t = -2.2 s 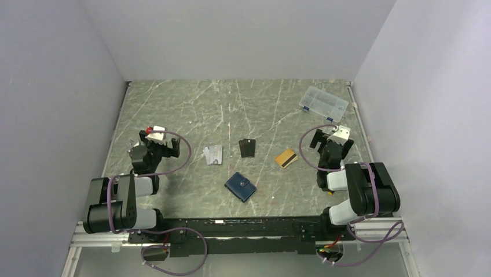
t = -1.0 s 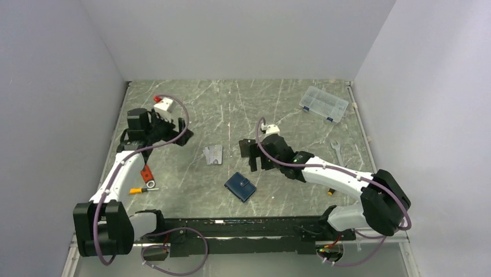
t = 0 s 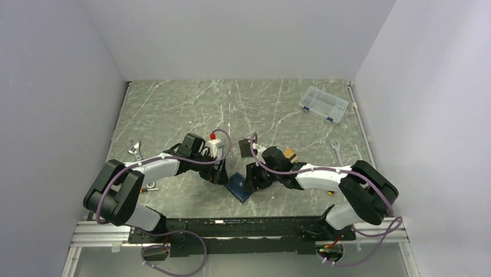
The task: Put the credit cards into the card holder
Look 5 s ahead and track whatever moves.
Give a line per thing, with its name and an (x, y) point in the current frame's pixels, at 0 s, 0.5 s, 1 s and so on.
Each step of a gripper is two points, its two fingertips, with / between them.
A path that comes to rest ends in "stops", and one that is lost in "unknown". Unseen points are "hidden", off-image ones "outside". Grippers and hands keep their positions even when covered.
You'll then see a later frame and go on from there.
blue card holder: (240, 187) (245, 183) (248, 179) (244, 174) (243, 172) (244, 169) (242, 148) (235, 137) (224, 137) (222, 139) (224, 142)
robot's left gripper: (219, 178)/(230, 184) (224, 179)/(232, 183) (230, 176)/(239, 180) (236, 173)/(246, 175) (239, 173)/(243, 174) (240, 171)/(244, 172) (245, 158)/(245, 158) (223, 135)/(223, 135) (216, 132)/(216, 132) (220, 139)/(221, 139) (223, 140)/(224, 140)
robot's right gripper: (243, 189)/(251, 186) (248, 189)/(248, 189) (258, 183)/(258, 183) (252, 180)/(252, 180) (252, 178)/(252, 178) (252, 179)/(252, 179) (252, 174)/(258, 174) (246, 130)/(264, 128) (232, 141)/(248, 138) (224, 143)/(240, 136) (226, 143)/(238, 137)

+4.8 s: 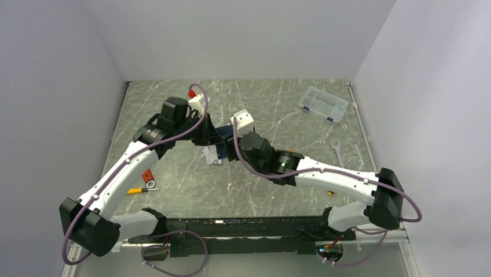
robot's right gripper: (225, 143)/(239, 136) (228, 142)/(234, 139) (230, 139)/(230, 139) (246, 130)/(247, 130) (239, 147)/(248, 140) (230, 148)/(239, 138) (228, 141)/(237, 133) (234, 135)/(234, 135) (247, 123)/(247, 123) (244, 136)/(262, 123) (238, 152)/(248, 138)

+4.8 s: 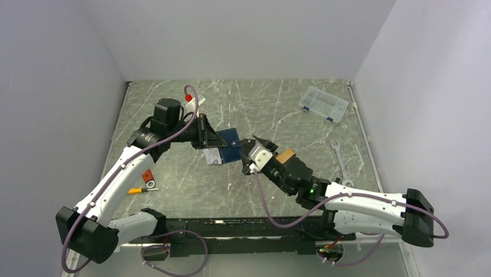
blue card holder: (230, 145) (229, 145) (228, 142) (226, 140) (226, 133) (229, 143) (236, 158) (241, 168) (244, 176) (246, 180) (246, 180)
robot's left gripper: (226, 144)/(226, 144) (226, 144)/(226, 143) (225, 142)/(225, 141) (225, 139)/(225, 139) (224, 133)/(224, 132) (226, 143)/(226, 142) (228, 148)/(229, 148) (245, 173)/(247, 173) (240, 174)/(248, 178) (216, 135)/(227, 144) (198, 138)/(206, 151)
robot's right gripper: (240, 151)/(252, 136) (234, 148)/(242, 137) (233, 143)/(235, 141) (232, 141)/(232, 141) (231, 131)/(231, 131) (242, 116)/(242, 116) (250, 127)/(267, 119) (268, 136)/(284, 133) (269, 138)/(285, 136) (251, 139)/(266, 137) (229, 148)/(239, 148)

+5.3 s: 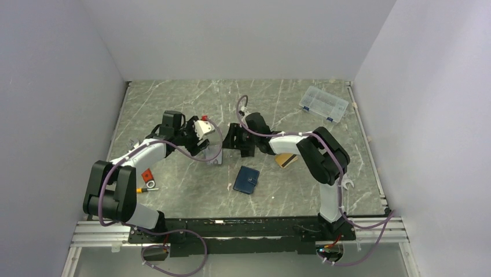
robot's left gripper: (200, 133)/(206, 147) (203, 134)/(207, 151) (210, 141)/(210, 158) (212, 140)/(212, 157) (213, 138)/(213, 154) (216, 135)/(215, 151) (220, 136)/(218, 153) (211, 125)/(212, 142) (213, 132)/(214, 149) (216, 133)/(216, 149) (211, 132)/(212, 148)
robot's right gripper: (221, 147)/(229, 147) (218, 148)/(226, 149) (216, 150)/(223, 152) stops

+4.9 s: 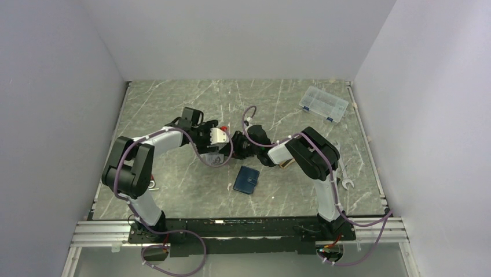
silver credit card: (217, 155) (217, 155) (218, 155) (219, 155) (223, 153) (225, 153) (226, 154) (226, 152) (225, 145) (224, 137) (222, 132)
robot's left gripper: (213, 133)/(214, 149) (214, 134)/(214, 151) (212, 135)/(212, 151) (214, 134)/(214, 150) (219, 135)/(219, 152) (219, 135)/(218, 151) (217, 134)/(217, 150) (208, 129)/(211, 145) (208, 122)/(214, 134) (214, 131)/(216, 137) (215, 131)/(216, 134)
robot's right gripper: (220, 152)/(224, 154) (221, 152)/(224, 154) (221, 152)/(224, 154) (221, 152)/(224, 154) (223, 152)/(227, 154) (228, 153)/(230, 154) (232, 155)/(232, 155) (231, 153)/(232, 153) (232, 142)/(232, 142) (230, 133)/(231, 133) (227, 132)/(227, 132)

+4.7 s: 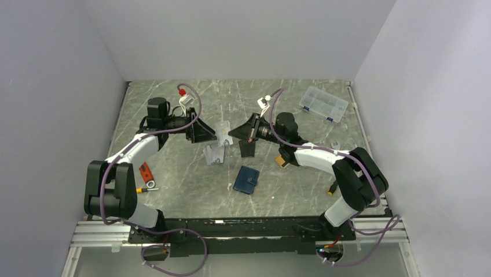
robot's left gripper: (215, 133)/(216, 137) (216, 131)/(216, 133) (215, 129)/(215, 130) (215, 129)/(215, 129) (214, 128)/(214, 128) (216, 130)/(216, 130) (216, 129)/(216, 129) (212, 123)/(211, 126) stops
robot's right gripper: (229, 133)/(229, 133) (227, 131)/(227, 131) (222, 130)/(222, 130) (221, 130)/(221, 130) (216, 130)/(216, 130) (213, 137)/(213, 137) (218, 136)/(218, 136) (221, 135)/(221, 135) (217, 138)/(217, 138) (217, 139)/(217, 139) (223, 134)/(223, 134)

